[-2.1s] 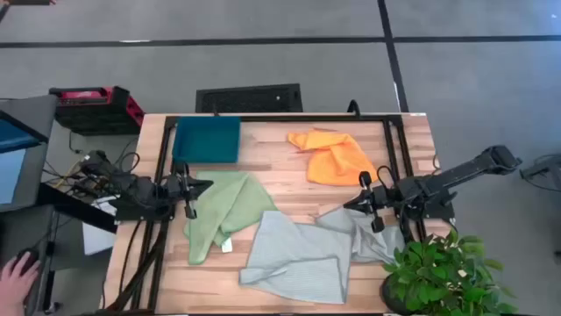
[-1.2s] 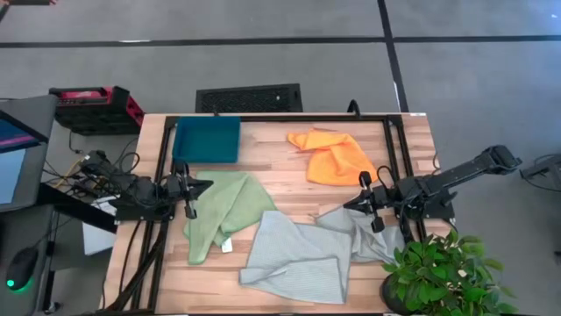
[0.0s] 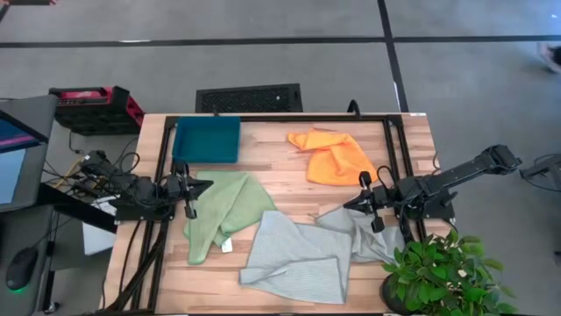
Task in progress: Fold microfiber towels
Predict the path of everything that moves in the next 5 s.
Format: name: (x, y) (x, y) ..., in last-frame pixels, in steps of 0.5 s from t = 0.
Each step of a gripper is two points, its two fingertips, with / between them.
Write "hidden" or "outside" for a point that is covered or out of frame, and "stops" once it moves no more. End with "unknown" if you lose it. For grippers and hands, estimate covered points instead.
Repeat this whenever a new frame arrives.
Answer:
robot's left gripper: (214, 183)/(214, 183) (214, 183)/(214, 183) (214, 183)/(214, 183) (211, 183)/(211, 183) (216, 183)/(216, 183) (230, 187)/(230, 187) (234, 192)/(234, 192) stops
robot's right gripper: (344, 208)/(343, 205) (344, 207)/(343, 204) (353, 201)/(352, 199) (353, 200)/(352, 198) (346, 188)/(346, 188) (349, 186)/(349, 186) (349, 196)/(350, 194) (352, 189)/(357, 184) (367, 179)/(374, 176) (374, 181)/(381, 178) (373, 179)/(380, 176)

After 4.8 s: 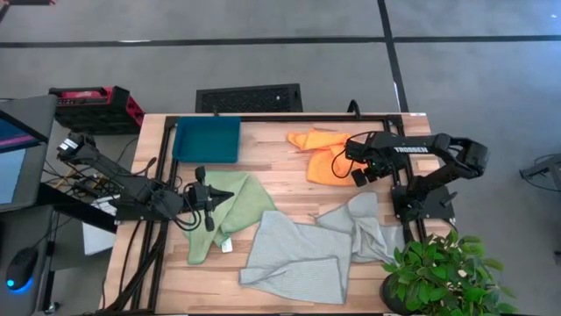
orange microfiber towel: (336, 158) (336, 158) (335, 158) (327, 157) (323, 157) stops
robot's left gripper: (235, 194)/(235, 194) (235, 195)/(235, 195) (235, 197)/(235, 197) (236, 189)/(236, 189) (254, 184)/(255, 186) (276, 184)/(277, 191) (296, 177)/(296, 183) (294, 170)/(293, 177) (291, 165)/(291, 172) (291, 162)/(291, 168) (290, 169)/(290, 169)
robot's right gripper: (375, 179)/(381, 176) (374, 181)/(381, 178) (374, 180)/(374, 180) (353, 172)/(354, 172) (339, 170)/(339, 170) (334, 170)/(334, 170) (330, 174)/(330, 174) stops

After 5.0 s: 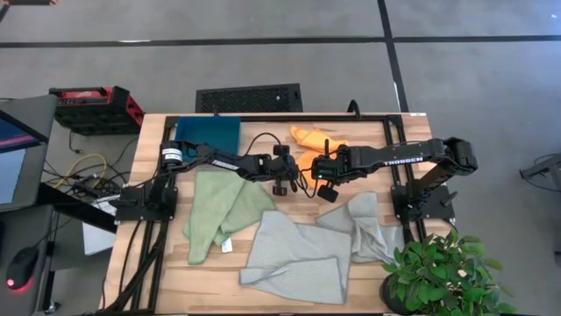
orange microfiber towel: (320, 156) (312, 151) (304, 146) (295, 138) (290, 134) (292, 131) (297, 124) (297, 149) (295, 172) (295, 182) (295, 175)
robot's left gripper: (290, 169)/(290, 169) (282, 167)/(282, 167) (270, 146)/(270, 146) (253, 116)/(253, 116) (246, 107)/(246, 107) (243, 105)/(243, 105) (254, 95)/(254, 95) (252, 150)/(252, 150) (255, 193)/(255, 193) (254, 208)/(254, 208) (252, 177)/(252, 177)
robot's right gripper: (329, 176)/(330, 175) (332, 169)/(332, 168) (337, 147)/(337, 146) (335, 121)/(335, 121) (341, 111)/(341, 111) (341, 109)/(341, 108) (345, 101)/(346, 101) (343, 156)/(343, 156) (342, 194)/(342, 193) (340, 201)/(340, 201) (335, 167)/(335, 167)

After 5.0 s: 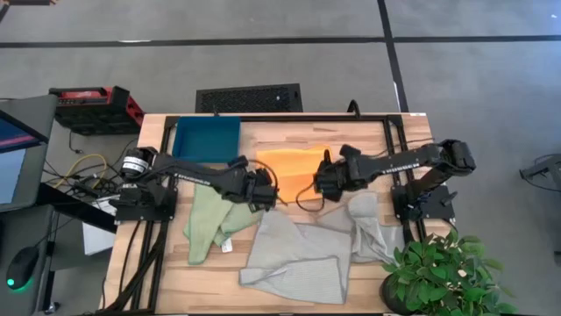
orange microfiber towel: (295, 175) (296, 169) (296, 167) (296, 166) (296, 166) (296, 166) (296, 165) (295, 165) (292, 165) (283, 165) (277, 164)
robot's left gripper: (252, 177)/(252, 177) (254, 158)/(254, 158) (251, 151)/(251, 151) (254, 145)/(256, 149) (260, 160)/(263, 168) (265, 175)/(265, 183) (266, 176)/(266, 184) (264, 180)/(264, 188) (253, 173)/(254, 182) (247, 175)/(249, 183) (244, 173)/(246, 182)
robot's right gripper: (335, 167)/(335, 167) (335, 151)/(335, 151) (333, 145)/(334, 145) (333, 148)/(335, 143) (329, 163)/(333, 152) (328, 181)/(327, 171) (331, 188)/(329, 178) (332, 179)/(331, 174) (319, 166)/(319, 166) (297, 162)/(297, 162) (278, 162)/(278, 162)

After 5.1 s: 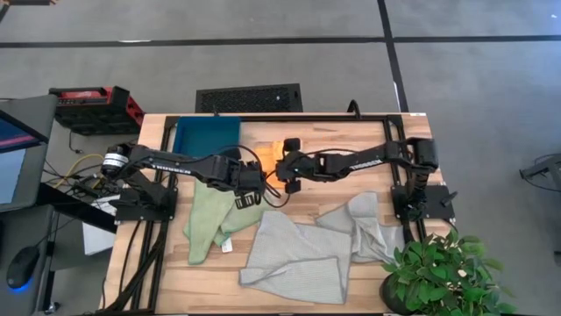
orange microfiber towel: (276, 164) (274, 164) (274, 164) (275, 164) (275, 164) (275, 163) (275, 163) (274, 162) (266, 157) (255, 149) (234, 137)
robot's left gripper: (244, 173)/(246, 182) (244, 173)/(246, 182) (243, 173)/(245, 182) (240, 174)/(243, 182) (261, 182)/(262, 191) (266, 181)/(267, 189) (268, 180)/(268, 188) (267, 180)/(267, 181) (257, 169)/(257, 169) (230, 143)/(230, 143) (222, 128)/(222, 128)
robot's right gripper: (276, 161)/(276, 160) (269, 163)/(269, 162) (269, 168)/(269, 161) (273, 173)/(272, 160) (286, 188)/(285, 174) stops

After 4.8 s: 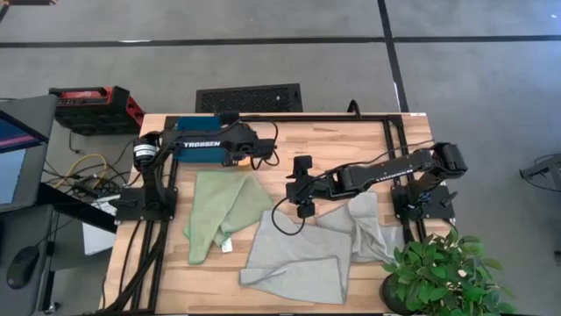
orange microfiber towel: (244, 143) (219, 127) (210, 129) (200, 130) (190, 129) (176, 121) (165, 114) stops
robot's left gripper: (224, 133)/(224, 133) (213, 115)/(213, 115) (203, 113)/(203, 113) (204, 111)/(204, 111) (186, 108)/(186, 108) (165, 99)/(165, 99) (159, 96)/(159, 96) (156, 92)/(156, 92) (156, 97)/(156, 97) (156, 96)/(156, 96) (152, 94)/(152, 94)

